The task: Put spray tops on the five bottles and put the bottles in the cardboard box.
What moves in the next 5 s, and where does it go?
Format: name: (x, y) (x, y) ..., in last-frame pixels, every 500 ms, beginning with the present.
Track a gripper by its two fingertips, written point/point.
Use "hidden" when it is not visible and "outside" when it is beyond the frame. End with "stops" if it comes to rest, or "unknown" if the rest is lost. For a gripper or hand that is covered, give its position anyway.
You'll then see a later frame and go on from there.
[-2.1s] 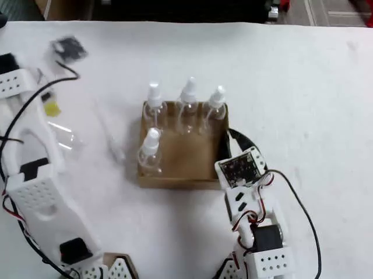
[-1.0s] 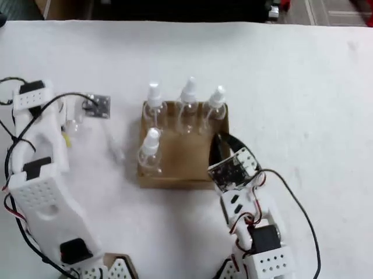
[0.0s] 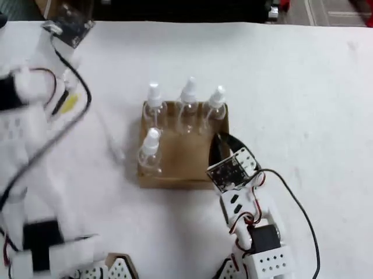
clear bottle body: (56, 93) (99, 113) (132, 143) (156, 152) (168, 159) (169, 160) (169, 161) (168, 162) (164, 169) (161, 174) (169, 170)
left gripper: (51, 83)/(78, 95) (89, 98)/(126, 107) (128, 119)/(163, 133) (150, 133)/(181, 148) (164, 141)/(194, 159) (165, 142)/(194, 160) (165, 142)/(195, 161) (162, 144)/(193, 164) (156, 151)/(188, 174) (153, 158)/(181, 190) (141, 154)/(170, 187)
right gripper: (216, 133)/(221, 133) (225, 129)/(230, 128) (226, 128)/(230, 127) (244, 119)/(249, 118) (177, 155)/(196, 133) (167, 150)/(186, 131) (165, 146)/(180, 132) (164, 147)/(176, 136) (159, 153)/(171, 142) (156, 158)/(168, 147) (157, 156)/(168, 144)

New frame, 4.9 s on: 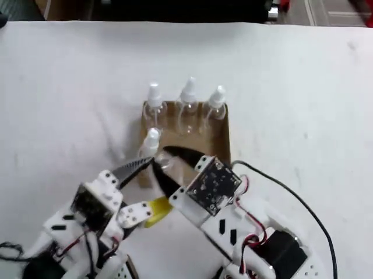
clear bottle body: (165, 175) (185, 152) (198, 142) (202, 149) (203, 154) (205, 156) stops
left gripper: (154, 158)/(180, 196) (90, 140)/(128, 151) (53, 130)/(97, 124) (55, 131)/(99, 124) (56, 131)/(99, 124) (56, 131)/(99, 124) (56, 131)/(99, 124) (54, 131)/(96, 122) (30, 123)/(42, 120) (57, 114)/(63, 114) (83, 118)/(92, 120)
right gripper: (153, 161)/(163, 148) (176, 135)/(188, 127) (191, 123)/(202, 116) (192, 129)/(203, 123) (192, 133)/(203, 126) (194, 133)/(208, 122) (195, 133)/(209, 121) (207, 127)/(225, 119) (270, 114)/(286, 116) (281, 108)/(298, 110) (279, 107)/(297, 109)

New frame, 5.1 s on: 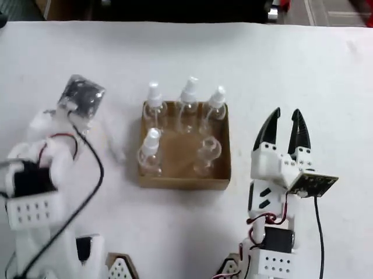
white spray top with tube: (112, 139) (112, 139) (112, 139) (112, 139) (109, 142) (96, 156) hidden hidden hidden hidden hidden
clear bottle with spray top: (150, 153) (150, 153) (150, 153) (150, 153) (150, 153) (150, 153) (150, 153) (150, 153) (150, 153) (154, 149) (171, 138)
left gripper: (87, 119)/(97, 121) (87, 123)/(96, 127) (90, 119)/(98, 124) (100, 120)/(109, 126) (91, 123)/(102, 129) (58, 135)/(72, 137) (71, 140)/(81, 154) (85, 146)/(91, 172) (96, 150)/(99, 185) (99, 151)/(102, 185) (100, 153)/(102, 182)
right gripper: (279, 107)/(297, 109) (278, 108)/(296, 109) (263, 109)/(282, 108) (263, 109)/(282, 108) (262, 109)/(281, 108) (260, 109)/(279, 108) stops

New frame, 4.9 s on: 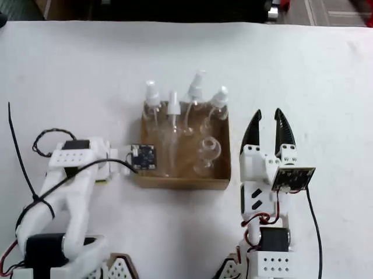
white spray top with tube: hidden hidden hidden hidden hidden hidden hidden hidden hidden (181, 105) (206, 100)
left gripper: (100, 153)/(103, 183) (100, 154)/(102, 181) (95, 145)/(99, 169) (106, 152)/(105, 176) (106, 151)/(105, 178) (105, 149)/(106, 181) (104, 150)/(105, 183) (102, 154)/(104, 185) (137, 120)/(146, 144) (171, 86)/(188, 102) (209, 66)/(227, 75)
right gripper: (259, 109)/(278, 108) (259, 109)/(278, 108) (258, 109)/(276, 108) (258, 109)/(276, 108) (252, 110)/(270, 108) (245, 111)/(264, 107) (242, 111)/(261, 107) (242, 111)/(261, 107) (254, 110)/(273, 108) (267, 109)/(285, 109) (272, 108)/(290, 109)

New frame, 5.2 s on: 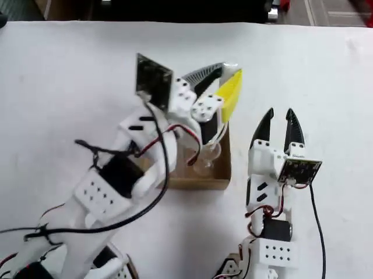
white spray top with tube: (223, 96) (215, 90) (216, 95) (217, 95) (217, 96) (217, 100) (215, 120) (212, 138) stops
left gripper: (224, 63)/(241, 69) (214, 58)/(230, 63) (214, 65)/(230, 69) (215, 65)/(231, 70) (216, 65)/(232, 70) (217, 69)/(233, 74) (220, 85)/(237, 91) (213, 89)/(236, 97) (181, 95)/(214, 104) (152, 119)/(187, 127) (159, 135)/(195, 140)

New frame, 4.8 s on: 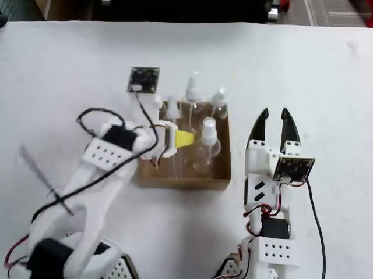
clear bottle with spray top: (174, 139) (174, 139) (174, 139) (170, 139) (167, 144) (167, 141) (167, 130) (168, 120) (161, 118) (148, 127) (144, 126)
clear bottle with spray top: (191, 105) (191, 105) (191, 105) (191, 106) (190, 111) stops
left gripper: (157, 133)/(194, 138) (162, 138)/(197, 144) (162, 138)/(196, 142) (160, 134)/(187, 138) (158, 139)/(184, 143) (157, 138)/(183, 141) (157, 128)/(183, 130) (156, 113)/(184, 118) (150, 105)/(181, 117) (138, 113)/(169, 123) (136, 115)/(165, 122)
right gripper: (267, 108)/(285, 108) (267, 108)/(285, 108) (267, 108)/(285, 108) (267, 108)/(285, 108) (267, 108)/(285, 108) (266, 108)/(284, 107) (265, 108)/(283, 107) (265, 108)/(283, 107) (262, 107)/(280, 107) (258, 107)/(276, 106) (259, 99)/(271, 98)

